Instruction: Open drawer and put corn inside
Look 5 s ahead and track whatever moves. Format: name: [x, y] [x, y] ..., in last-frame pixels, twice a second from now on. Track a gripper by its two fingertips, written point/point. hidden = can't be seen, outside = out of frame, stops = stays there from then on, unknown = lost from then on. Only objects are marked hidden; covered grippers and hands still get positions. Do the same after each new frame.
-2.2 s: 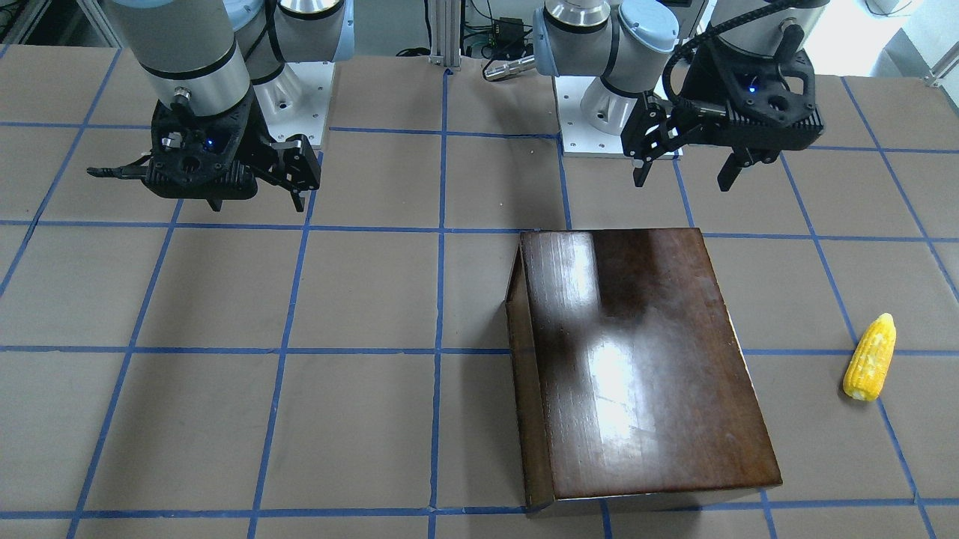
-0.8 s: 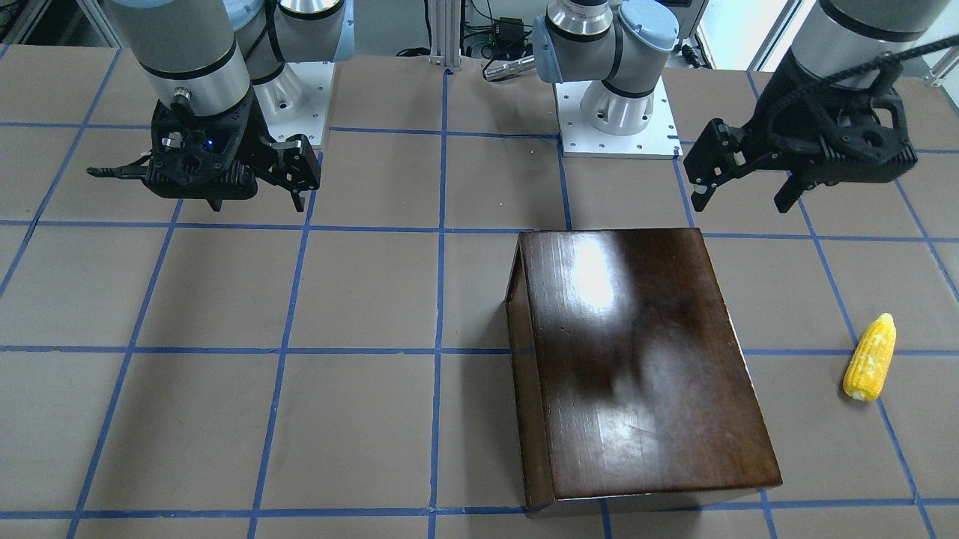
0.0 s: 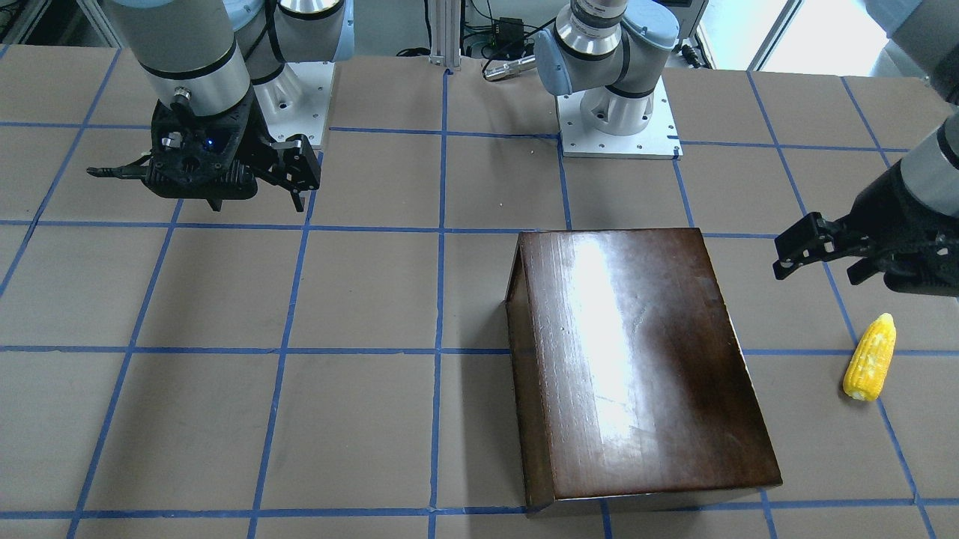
wooden drawer: hidden hidden hidden hidden hidden hidden hidden [647, 359] [659, 359] [677, 359] [696, 359]
robot's left gripper: [844, 278]/[776, 273] [834, 324]/[772, 318] [820, 346]/[766, 341] [795, 353]/[746, 347] [777, 357]/[732, 352] [775, 363]/[730, 358] [772, 364]/[727, 359] [776, 365]/[733, 361] [786, 365]/[743, 361] [807, 361]/[766, 358] [823, 359]/[783, 357]

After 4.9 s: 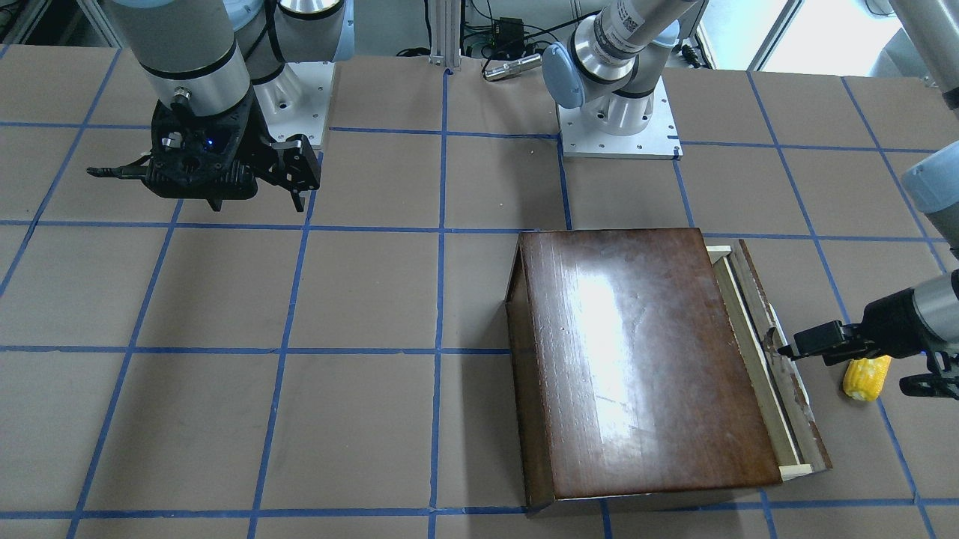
yellow corn cob: [869, 358] [869, 358] [869, 358] [869, 358] [869, 358] [869, 358] [869, 358] [870, 357] [872, 356] [877, 354] [892, 351]
wooden drawer: [694, 359] [712, 359] [729, 359] stops
robot's left gripper: [821, 359]/[781, 357] [837, 358]/[798, 357] [853, 355]/[814, 355] [882, 349]/[839, 349] [910, 351]/[860, 343] [915, 366]/[862, 353] [897, 372]/[847, 357] [890, 374]/[843, 359] [874, 372]/[851, 365] [879, 369]/[864, 365] [908, 363]/[892, 358]

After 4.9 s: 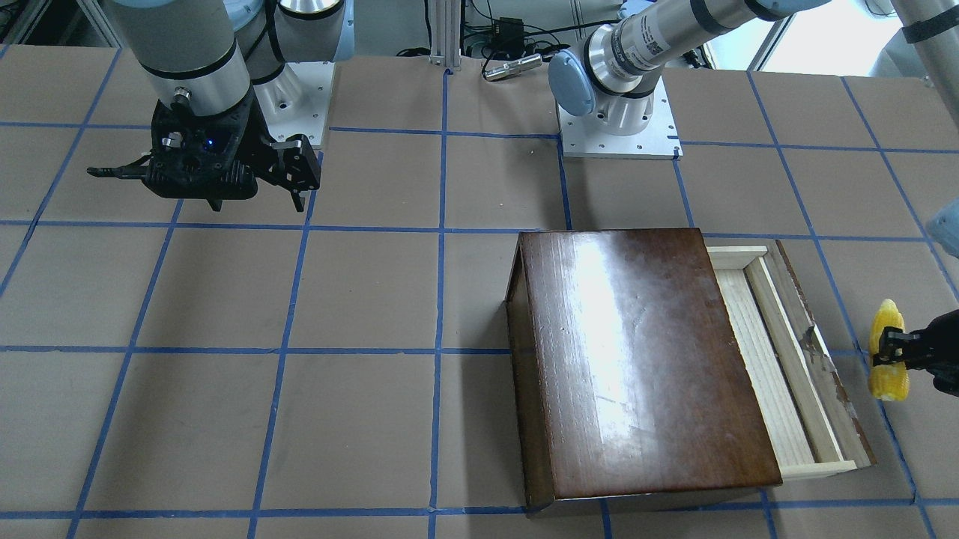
yellow corn cob: [889, 352] [913, 342] [873, 346] [826, 351] [786, 356] [784, 365] [781, 373] stops
robot's left gripper: [904, 364]/[888, 359] [919, 360]/[900, 357] [864, 365]/[844, 364] [824, 375]/[806, 376] [790, 370]/[773, 372] [810, 364]/[759, 370] [823, 348]/[760, 353] [769, 308]/[697, 309] [704, 239]/[627, 236] [691, 184]/[616, 180] [699, 188]/[624, 186]

